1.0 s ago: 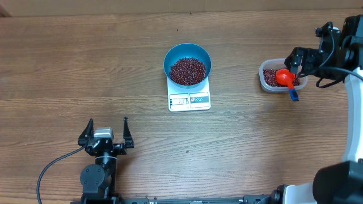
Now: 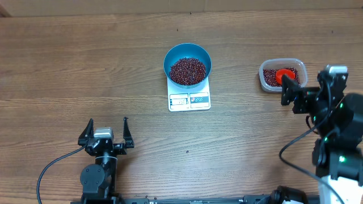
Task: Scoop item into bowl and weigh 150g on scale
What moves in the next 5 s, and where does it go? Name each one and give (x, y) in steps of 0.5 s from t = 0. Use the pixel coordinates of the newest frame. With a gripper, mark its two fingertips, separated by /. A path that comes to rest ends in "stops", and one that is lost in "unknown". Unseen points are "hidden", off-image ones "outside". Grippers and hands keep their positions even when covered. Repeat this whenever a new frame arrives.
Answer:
robot's right gripper: (284, 78)/(317, 76) (272, 89)/(306, 83) (266, 101)/(299, 94) (262, 109)/(293, 103) (260, 114)/(290, 109) (260, 116)/(291, 111) stops

